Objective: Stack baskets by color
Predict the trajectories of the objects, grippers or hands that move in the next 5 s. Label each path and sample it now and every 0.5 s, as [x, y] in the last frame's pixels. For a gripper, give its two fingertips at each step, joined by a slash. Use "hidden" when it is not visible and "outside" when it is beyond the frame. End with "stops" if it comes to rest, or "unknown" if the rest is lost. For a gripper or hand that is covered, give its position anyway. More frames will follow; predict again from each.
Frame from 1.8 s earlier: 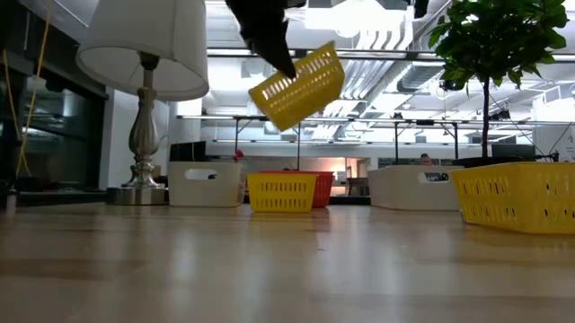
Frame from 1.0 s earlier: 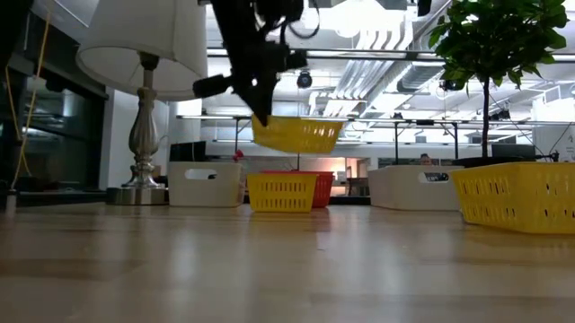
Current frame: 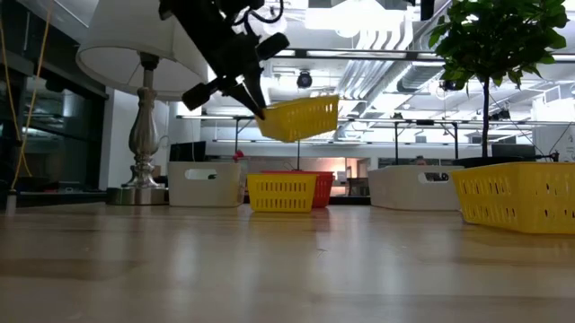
yellow perforated basket: [299, 118] [285, 138] [289, 136] [292, 140] [295, 170] [296, 188] stops
yellow perforated basket: [281, 192] [281, 192] [281, 192] [283, 192] [291, 193] [296, 193] stops
robot's left gripper: [267, 117]/[266, 117] [253, 133]/[253, 133] [258, 131]/[258, 131] [262, 130]/[262, 130] [268, 145]/[261, 149] [284, 129]/[273, 138] [302, 60]/[302, 61] outside outside outside outside
robot's right gripper: outside outside outside outside outside outside outside outside/[370, 14] [480, 72]/[472, 87] [538, 133]/[516, 147] [534, 155]/[512, 162]

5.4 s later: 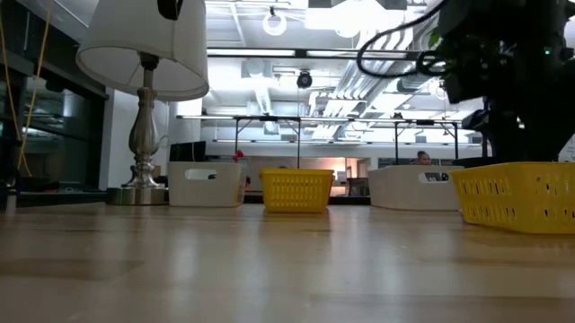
yellow perforated basket: [525, 197] [487, 157] [408, 151] [318, 155] [301, 166] [302, 179] [302, 185] stops
robot's left gripper: outside outside outside outside outside outside outside [246, 3]/[246, 3] [214, 96]/[215, 96] [218, 145]/[218, 153] [215, 172]/[213, 180]
robot's right gripper: [533, 180]/[508, 182] [502, 159]/[501, 159] [335, 104]/[336, 104] [323, 139]/[323, 139] [322, 150]/[323, 150] [319, 111]/[335, 122] [399, 121]/[418, 128] [380, 128]/[400, 137] [378, 126]/[397, 136] [374, 123]/[392, 133] [374, 123]/[392, 133]

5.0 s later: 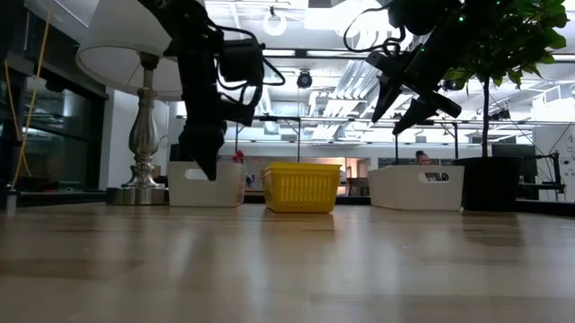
white plastic bin: [206, 184] [198, 183] [195, 183] [195, 183] [194, 183] [172, 181] [146, 178] [146, 178] [146, 178] [148, 178] [158, 178]
robot's left gripper: [215, 172]/[213, 180] [204, 131]/[204, 131] [151, 65]/[150, 65] [196, 104]/[195, 101] [214, 154]/[214, 153] [167, 144]/[154, 123] [155, 68]/[151, 34] [192, 125]/[212, 105] [203, 152]/[229, 142] [221, 155]/[245, 151] [221, 158]/[244, 158]
robot's right gripper: [374, 123]/[392, 133] [364, 115]/[382, 126] [343, 89]/[357, 106] [340, 85]/[353, 102] [341, 86]/[354, 103] [342, 89]/[356, 106] stops

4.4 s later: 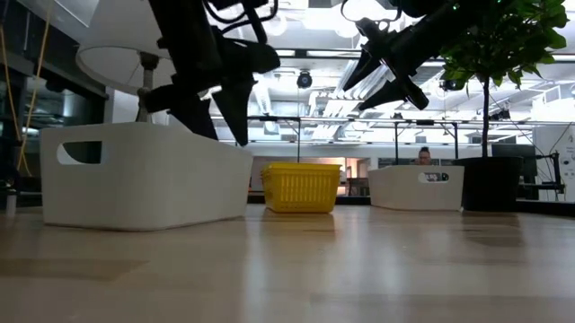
white plastic bin: [146, 178] [156, 178] [166, 179] [174, 179] stops
robot's left gripper: [220, 152]/[244, 147] [222, 159]/[245, 159] [228, 113]/[248, 106] outside outside outside outside outside outside stops
robot's right gripper: [344, 92]/[358, 108] [344, 92]/[358, 108] [354, 37]/[362, 60] outside outside outside outside [359, 28]/[359, 28] [401, 97]/[402, 98] [386, 172]/[414, 175] [409, 212]/[421, 210]

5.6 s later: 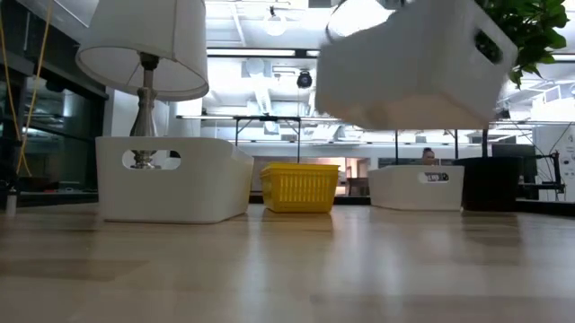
white plastic bin: [174, 179] [174, 179] [174, 179] [186, 179] [219, 180] [230, 180] [234, 180] [238, 180] [205, 180] [190, 180] [190, 180]
white plastic bin: [413, 65] [277, 13] [192, 61] [200, 98] [228, 118] [236, 132] [238, 145] [240, 158] [207, 156] [189, 156] [189, 156]
robot's right gripper: [419, 112]/[419, 112] [295, 66]/[295, 66] [244, 104]/[244, 104] [257, 135]/[257, 135] [278, 147]/[278, 147] [280, 147]/[282, 148] [312, 99]/[332, 109] [334, 164]/[336, 165] [281, 168]/[281, 168] [358, 115]/[358, 115] [420, 143]/[420, 143]

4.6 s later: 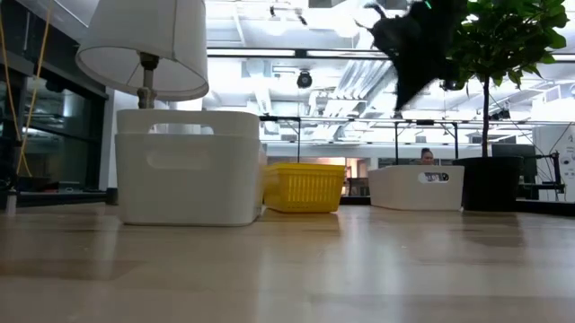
white plastic bin: [416, 188] [416, 188] [416, 188] [421, 187] [444, 186] [480, 185] [494, 185] [494, 185] [451, 150] [380, 93] [323, 47]
robot's right gripper: [392, 113]/[392, 113] [418, 145]/[418, 145] [409, 169]/[409, 169] [410, 172]/[410, 172] [455, 153]/[455, 153] [507, 101]/[507, 101] [428, 115]/[440, 131] [435, 148]/[457, 165] [439, 194]/[456, 201] [357, 54]/[358, 54] [250, 16]/[250, 16]

